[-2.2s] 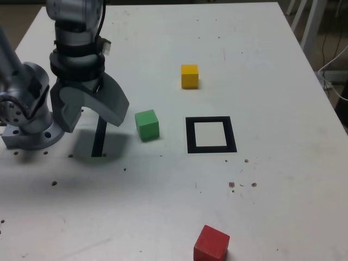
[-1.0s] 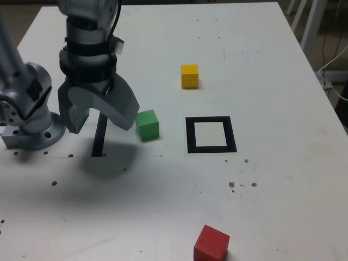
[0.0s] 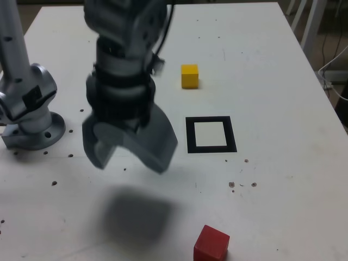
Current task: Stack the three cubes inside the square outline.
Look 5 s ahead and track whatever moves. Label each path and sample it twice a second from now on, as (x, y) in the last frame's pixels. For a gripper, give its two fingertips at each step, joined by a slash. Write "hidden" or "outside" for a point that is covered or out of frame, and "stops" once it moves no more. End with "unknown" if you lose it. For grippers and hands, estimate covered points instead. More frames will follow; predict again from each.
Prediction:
red cube: (212, 246) (212, 246) (212, 246) (212, 246) hidden hidden (200, 244) (196, 224) (202, 179) (207, 134) (208, 132)
gripper: (165, 176)/(110, 157) (192, 217)/(132, 192) (209, 250)/(147, 220) outside/(163, 243) outside/(176, 254) (202, 258)/(185, 248) (201, 256)/(183, 246) (202, 237)/(185, 228) (211, 182)/(194, 176) (213, 144)/(197, 140) (214, 136)/(200, 133)

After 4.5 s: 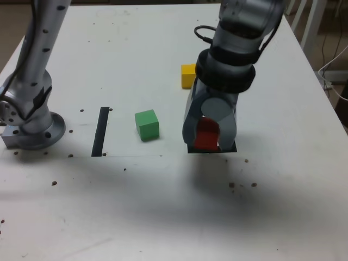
gripper: (213, 144)/(197, 140) (214, 136)/(200, 133) (215, 138)/(201, 135) (240, 145)/(201, 137) (239, 135)/(192, 127) (222, 96)/(178, 92) (212, 87)/(171, 82) (212, 87)/(174, 79) (196, 89)/(177, 84) (187, 86)/(175, 83) (189, 88)/(177, 85)

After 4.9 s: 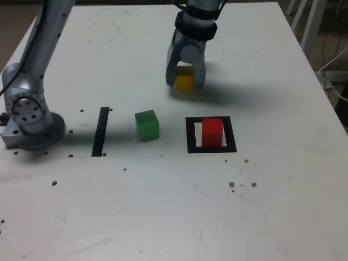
yellow cube: (184, 78) (193, 79) (200, 87) (204, 104) (208, 114) (211, 118) (214, 116) stops
gripper: (188, 88)/(176, 85) (193, 86)/(180, 83) (207, 100)/(192, 96) (207, 118)/(192, 114) (212, 128)/(197, 123) (214, 130)/(200, 125) (245, 136)/(200, 121) (239, 137)/(194, 121) (228, 101)/(179, 90) (190, 103)/(142, 94) (166, 121)/(120, 112)

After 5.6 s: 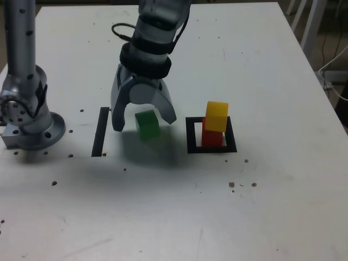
green cube: (147, 126) (147, 126) (149, 122) (150, 117) (166, 88) (187, 80) (209, 72) (209, 83) (210, 93) (212, 98) (213, 99)
gripper: (162, 133)/(120, 125) (157, 140)/(125, 133) (148, 139)/(135, 136) (151, 130)/(138, 127) (168, 102)/(155, 99) (193, 87)/(179, 83) (213, 88)/(199, 83) (216, 99)/(202, 94) (214, 111)/(200, 105) (215, 114)/(201, 108) (241, 125)/(200, 108)

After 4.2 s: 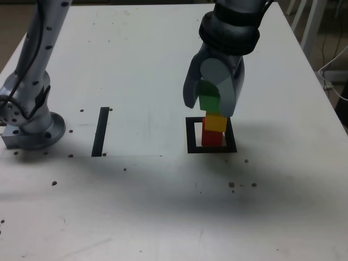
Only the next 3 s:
green cube: (210, 97) (212, 98) (214, 100) stops
gripper: (214, 112)/(200, 106) (217, 116)/(202, 109) (244, 127)/(200, 107) (243, 117)/(195, 97) (204, 90)/(154, 74) (149, 98)/(100, 82) (124, 120)/(76, 107)

